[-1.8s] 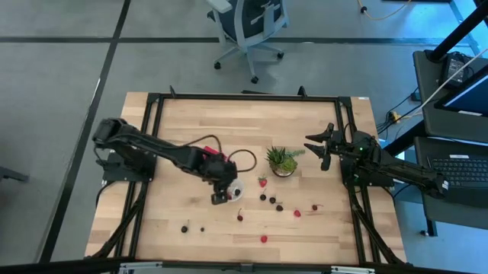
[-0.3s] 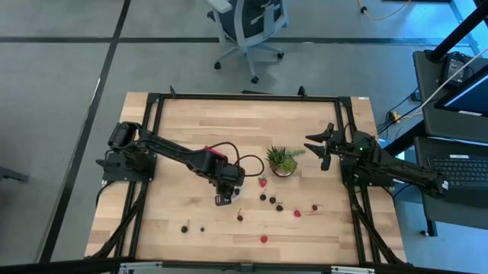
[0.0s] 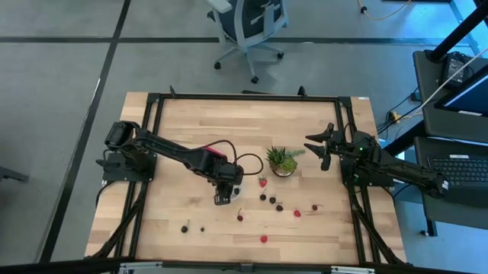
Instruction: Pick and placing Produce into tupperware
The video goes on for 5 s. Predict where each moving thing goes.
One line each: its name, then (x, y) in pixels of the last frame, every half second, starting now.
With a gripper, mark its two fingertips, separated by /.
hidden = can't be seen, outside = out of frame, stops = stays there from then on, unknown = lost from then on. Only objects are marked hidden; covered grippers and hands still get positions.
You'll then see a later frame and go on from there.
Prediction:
robot's left gripper: (228, 181)/(229, 189) (219, 189)/(219, 198) (211, 216)/(211, 226) (207, 223)/(207, 232) (203, 225)/(203, 234) (201, 227)/(201, 231) (202, 226)/(203, 228) (209, 211)/(210, 213) (226, 189)/(226, 192) (229, 183)/(229, 186) (233, 184)/(232, 187)

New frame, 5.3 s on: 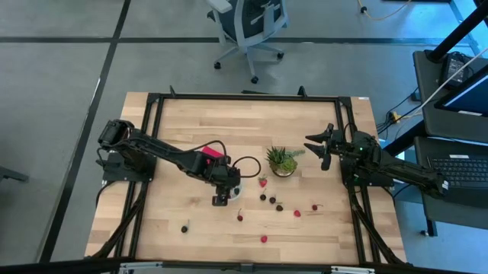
white plastic container: (230, 187) (230, 187) (227, 188) (215, 190) (211, 190) (210, 191) (212, 191) (220, 190) (227, 189) stops
dark red cherry: hidden hidden hidden hidden hidden (207, 198) hidden hidden (223, 197) stops
robot's left gripper: (233, 183)/(232, 188) (232, 182)/(231, 191) (231, 184)/(230, 192) (202, 200)/(204, 209) (200, 199)/(203, 208) (189, 193)/(193, 200) (189, 187)/(193, 193) (211, 180)/(214, 186) (199, 187)/(203, 193) (184, 213)/(190, 217) (186, 222)/(192, 226)

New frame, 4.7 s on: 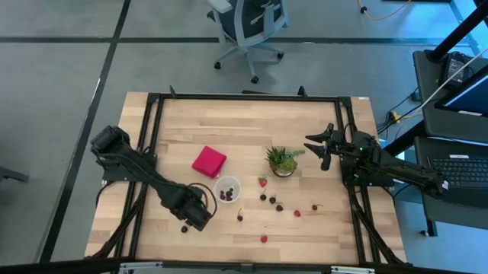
black cherry: (185, 229) (185, 229) (184, 229) (185, 228) (188, 225) hidden hidden (228, 193) (228, 193) hidden hidden
robot's left gripper: (185, 216)/(191, 220) (186, 222)/(192, 226) (185, 224)/(191, 228) (186, 226)/(186, 226) (193, 222)/(193, 222) (224, 190)/(224, 190) (235, 185)/(235, 185) (233, 186)/(233, 186) (233, 185)/(233, 185) (236, 186)/(236, 189) (246, 188)/(242, 199)

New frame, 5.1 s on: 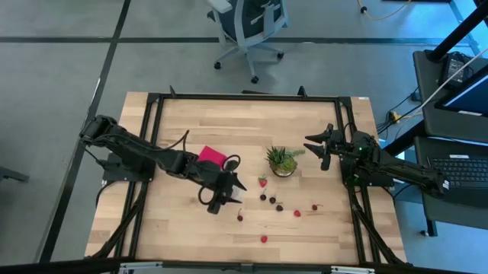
white plastic container: (227, 189) (227, 189) (227, 189) (226, 188) (225, 185) (223, 183) hidden hidden (223, 182) stops
robot's left gripper: (246, 190)/(242, 202) (247, 205)/(242, 215) (246, 213)/(241, 222) (243, 213)/(239, 222) (243, 213)/(238, 222) (242, 216)/(239, 222) (242, 214)/(241, 215) (229, 181)/(228, 183) (222, 178)/(222, 180) (226, 177)/(226, 181) (237, 168)/(236, 178)

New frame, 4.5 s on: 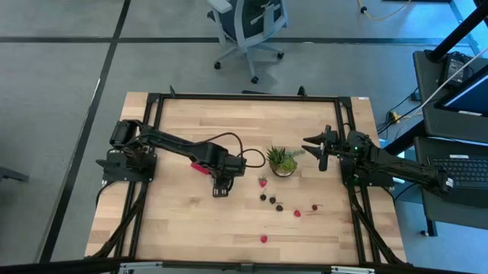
black cherry: (263, 197) (263, 197) (263, 197) (263, 197) (263, 197) (263, 197) (263, 197) (263, 197) (261, 199) (260, 209) (260, 211)
robot's left gripper: (226, 177)/(226, 181) (237, 168)/(236, 178) (222, 167)/(220, 177) (209, 167)/(207, 177) (204, 173)/(202, 181) stops
robot's right gripper: (302, 146)/(304, 140) (302, 146)/(303, 139) (304, 153)/(304, 138) (308, 152)/(306, 132) (284, 163)/(280, 143) (265, 176)/(258, 156) (250, 189)/(243, 170) (260, 188)/(253, 171) (266, 188)/(257, 173) (266, 187)/(259, 175) (265, 186)/(261, 178)

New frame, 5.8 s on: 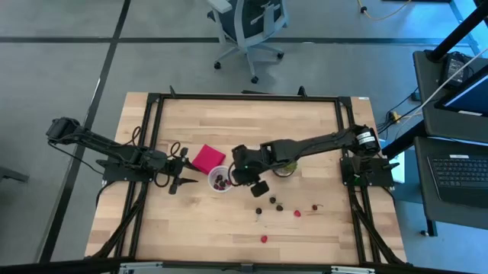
robot's right gripper: (239, 180)/(235, 173) (224, 183)/(220, 176) (220, 189)/(216, 182) (221, 190)/(217, 184) (221, 190)/(216, 182) (244, 183)/(238, 173) (260, 210)/(254, 200) (260, 218)/(254, 208) (261, 220)/(255, 211) (261, 217)/(255, 208) (260, 215)/(257, 209)

